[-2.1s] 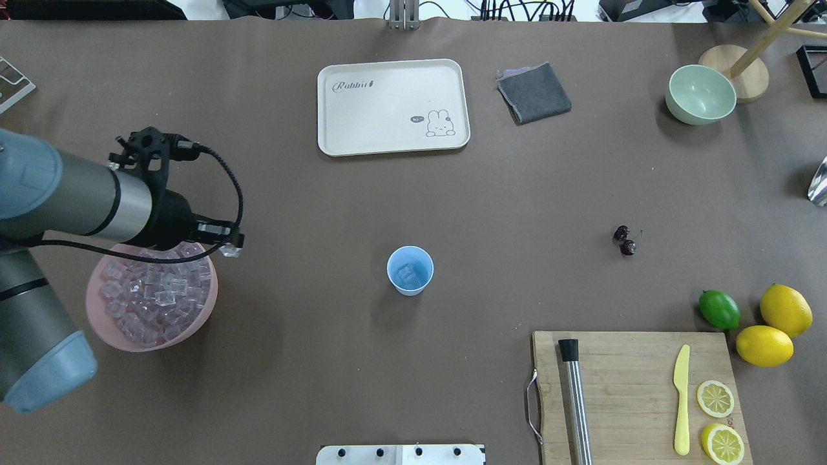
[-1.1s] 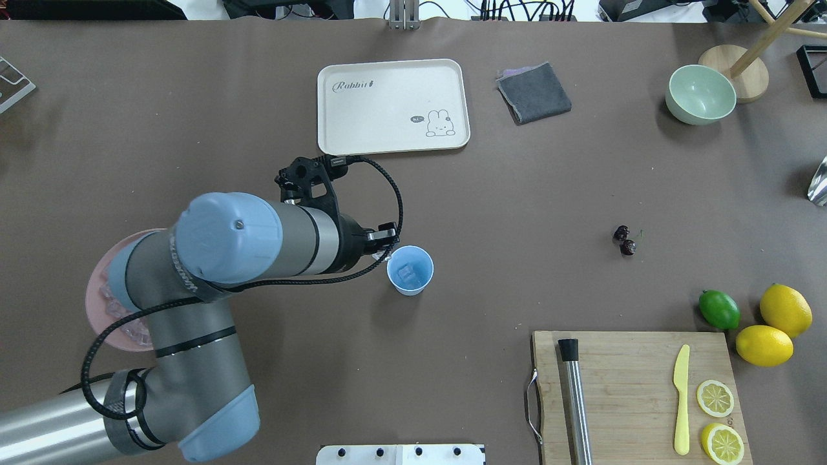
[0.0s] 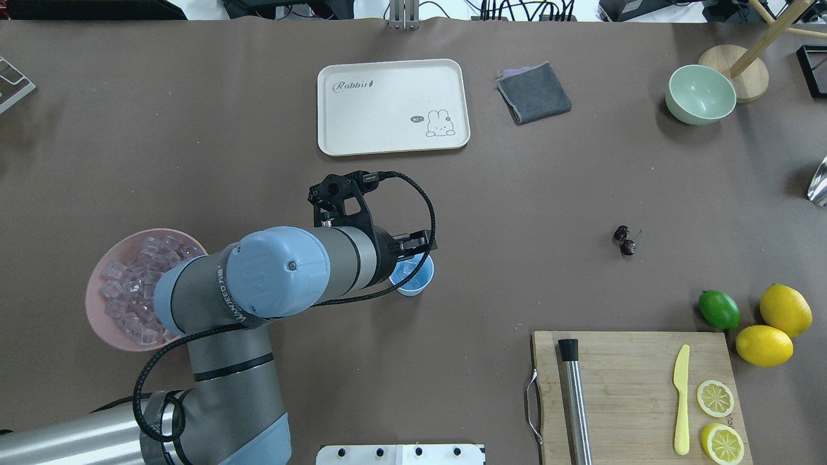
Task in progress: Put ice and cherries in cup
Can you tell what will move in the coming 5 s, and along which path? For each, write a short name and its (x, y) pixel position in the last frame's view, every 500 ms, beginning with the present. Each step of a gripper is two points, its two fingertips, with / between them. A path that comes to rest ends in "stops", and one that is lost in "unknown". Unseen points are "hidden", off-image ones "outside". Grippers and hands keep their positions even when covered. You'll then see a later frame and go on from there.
robot's left gripper: (391, 252)/(423, 244) (349, 251)/(404, 243) (204, 195)/(266, 205) outside/(17, 170) outside outside outside outside outside stops
robot's right gripper: outside outside outside (752, 186)/(806, 192) (658, 184)/(711, 187) (633, 194)/(676, 201) (641, 212)/(672, 218) (633, 225)/(656, 232) (631, 232)/(649, 237) (627, 233)/(641, 237) (631, 234)/(632, 234)

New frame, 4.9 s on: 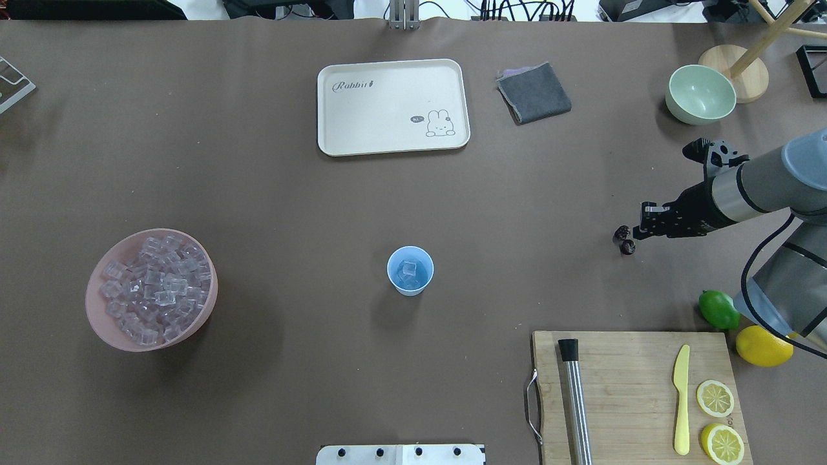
pair of dark cherries: (625, 240) (603, 230) (532, 206) (485, 223) (439, 239) (405, 255) (407, 269) stops
robot's right gripper: (630, 234)/(636, 236) (616, 221)/(617, 222) (531, 198)/(533, 198) (427, 220)/(428, 220) (402, 241)/(404, 241) (402, 240)/(407, 241) (385, 234)/(431, 244) (458, 180)/(515, 191) (641, 120)/(702, 118) outside outside

